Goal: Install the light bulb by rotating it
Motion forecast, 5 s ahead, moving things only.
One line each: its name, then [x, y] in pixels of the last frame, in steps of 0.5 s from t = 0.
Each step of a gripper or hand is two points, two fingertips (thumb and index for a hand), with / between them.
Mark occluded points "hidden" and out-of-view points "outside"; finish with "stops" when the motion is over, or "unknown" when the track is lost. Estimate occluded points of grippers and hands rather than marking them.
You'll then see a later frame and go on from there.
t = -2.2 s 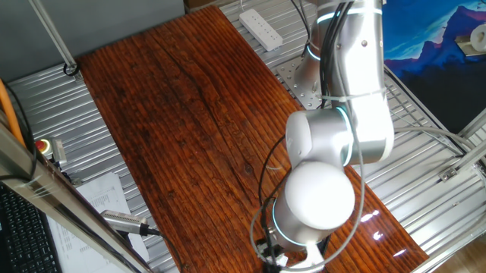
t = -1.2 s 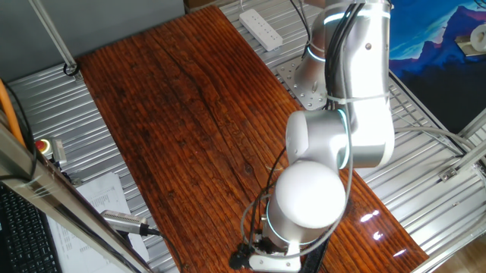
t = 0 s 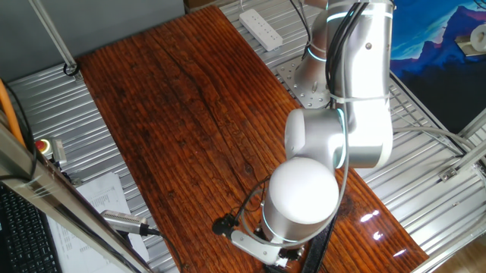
gripper: [281, 252]/[266, 243] [280, 253]/[267, 242] [279, 254]/[268, 241] [278, 255]/[269, 240] [278, 255]/[269, 240] [279, 258]/[267, 237] [280, 256]/[266, 236] [284, 255]/[264, 240] [286, 249]/[263, 246] [287, 245]/[265, 253] [286, 242]/[269, 259]

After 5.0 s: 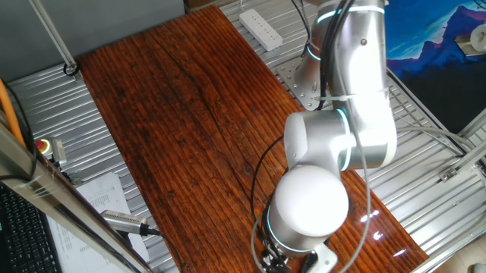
gripper: [286, 242]/[269, 259] [284, 242]/[272, 262] [284, 241]/[274, 263] [283, 240]/[274, 262] [283, 240]/[275, 262] [282, 239]/[275, 261] [279, 235]/[273, 258] stops

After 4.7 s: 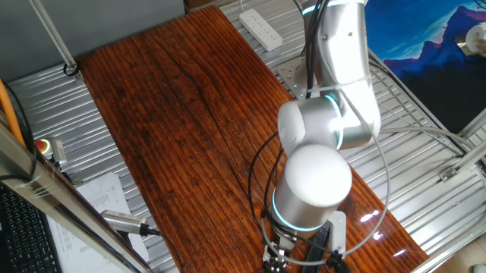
white toilet paper roll: [479, 38] [470, 41] [461, 43] [448, 60] [440, 65] stops
human hand: [484, 35]/[478, 42] [479, 38]/[467, 44] [474, 42]/[456, 47] [463, 50]/[451, 54] [454, 55]/[442, 56] [457, 55]/[446, 56] outside outside outside outside outside
gripper: [276, 236]/[274, 259] [275, 237]/[272, 260] [276, 238]/[271, 260] [276, 240]/[272, 258] [276, 241]/[272, 257] [277, 241]/[271, 257] [278, 241]/[270, 257] [279, 242]/[269, 256] [280, 243]/[268, 254] stops

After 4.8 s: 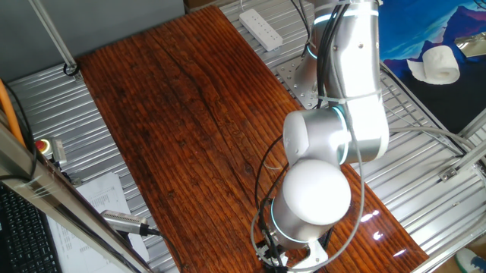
gripper: [281, 244]/[267, 253] [282, 245]/[266, 251] [282, 247]/[266, 250] [282, 248]/[265, 248] [282, 249]/[266, 247] [282, 250]/[266, 244] [282, 251]/[267, 243] [281, 252]/[268, 241] stops

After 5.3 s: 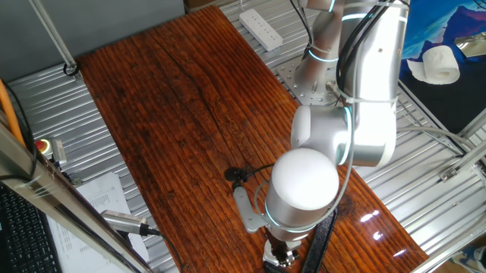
gripper: [278, 255]/[271, 239] [277, 255]/[271, 238] [279, 260]/[268, 233] [283, 258]/[264, 231] [288, 252]/[260, 236] [288, 243]/[261, 243] [285, 239]/[265, 251] [282, 237]/[269, 257] [280, 238]/[271, 259] stops

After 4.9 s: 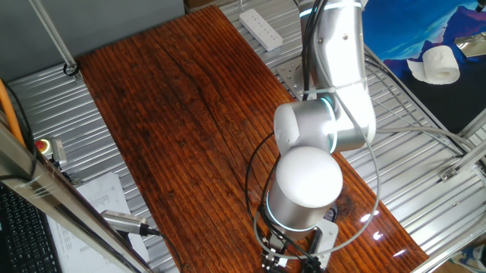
gripper: [277, 237]/[269, 258] [277, 237]/[268, 258] [277, 239]/[269, 256] [277, 240]/[269, 255] [278, 241]/[268, 254] [279, 242]/[267, 252] [280, 243]/[266, 251] [281, 245]/[265, 249] stops

